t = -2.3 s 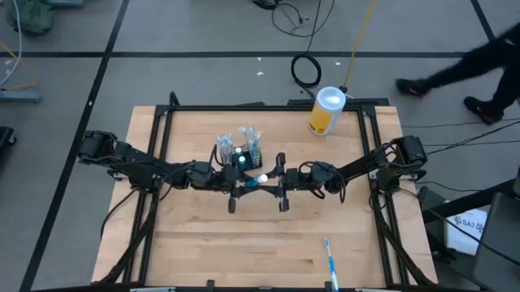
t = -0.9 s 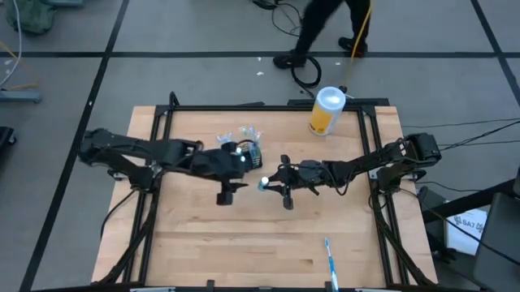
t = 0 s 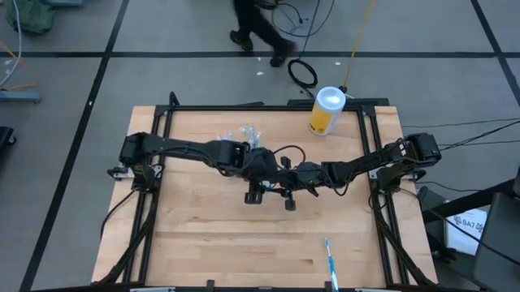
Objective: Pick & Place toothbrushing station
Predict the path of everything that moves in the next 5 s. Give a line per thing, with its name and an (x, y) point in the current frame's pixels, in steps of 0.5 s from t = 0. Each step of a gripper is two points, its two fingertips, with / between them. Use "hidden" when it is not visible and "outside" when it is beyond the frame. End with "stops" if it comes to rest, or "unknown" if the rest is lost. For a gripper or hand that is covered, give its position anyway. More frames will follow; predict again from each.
robot's left gripper: (269, 176)/(268, 188) (266, 178)/(266, 187) (266, 180)/(266, 185) (268, 180)/(268, 186) (264, 180)/(264, 186) (256, 183)/(256, 189) (256, 179)/(256, 185) (255, 180)/(253, 187) (262, 181)/(259, 195) (263, 180)/(263, 189) (264, 180)/(264, 187)

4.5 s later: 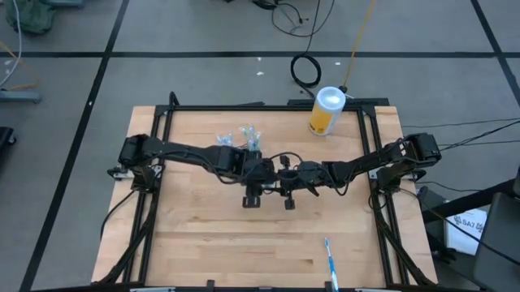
blue toothpaste tube with white cap: (263, 186) (263, 186) (262, 186) (249, 157) hidden hidden hidden hidden hidden hidden hidden
robot's left gripper: (263, 180)/(263, 189) (264, 180)/(264, 187) (258, 180)/(258, 186) (245, 157)/(246, 163) (239, 147)/(239, 152) (244, 148)/(242, 153) (244, 150)/(240, 154) stops

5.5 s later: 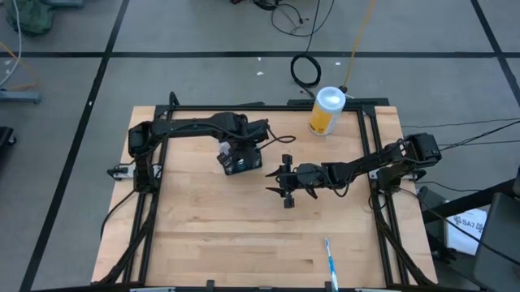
blue and white toothbrush: (331, 264) (331, 264) (331, 264) (331, 264) (331, 264) (331, 265) (331, 266) (316, 257) (297, 245) (276, 190) (262, 139)
robot's left gripper: (246, 153)/(242, 156) (238, 144)/(236, 150) (217, 150)/(217, 157) (225, 160)/(225, 166) (225, 162)/(225, 168) stops
robot's right gripper: (266, 187)/(265, 177) (266, 187)/(267, 177) (274, 196)/(275, 186) (297, 233)/(300, 227) (333, 251)/(342, 248) (326, 247)/(333, 244) (323, 254)/(328, 251) (325, 251)/(325, 251) (293, 237)/(293, 237) (273, 179)/(273, 179) (266, 130)/(266, 130)

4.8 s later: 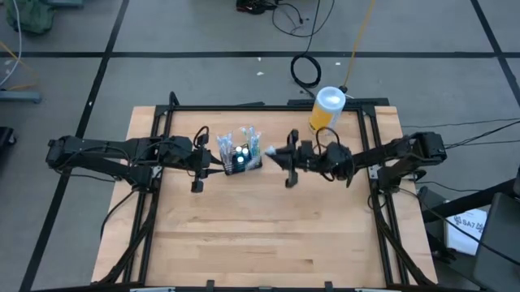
blue and white toothbrush: (263, 157) (263, 126) (263, 124) (258, 132) (257, 137) (255, 140) (255, 142) stops
robot's right gripper: (266, 152)/(266, 152) (266, 111)/(266, 111) (268, 115)/(268, 115) (259, 123)/(259, 123) (257, 127)/(257, 127) (255, 128)/(255, 128) (257, 131)/(257, 131) (256, 131)/(256, 131) (259, 133)/(259, 133) (261, 139)/(261, 139) (263, 138)/(263, 138)

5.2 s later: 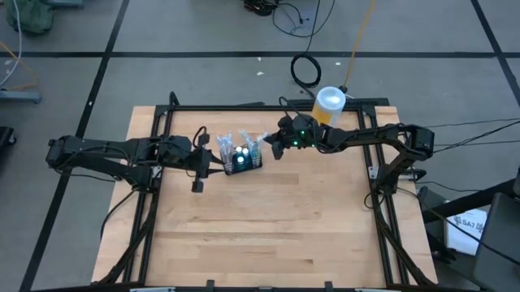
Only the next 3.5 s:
robot's left gripper: (227, 164)/(226, 170) (227, 164)/(226, 170) (211, 151)/(211, 157) (187, 144)/(187, 150) (194, 154)/(194, 160) (202, 165)/(202, 171) stops
robot's right gripper: (263, 138)/(264, 138) (263, 138)/(266, 133) (293, 137)/(295, 130) (316, 164)/(315, 161) (324, 174)/(324, 174) (328, 177)/(328, 177) (326, 177)/(326, 177) (323, 168)/(323, 168)

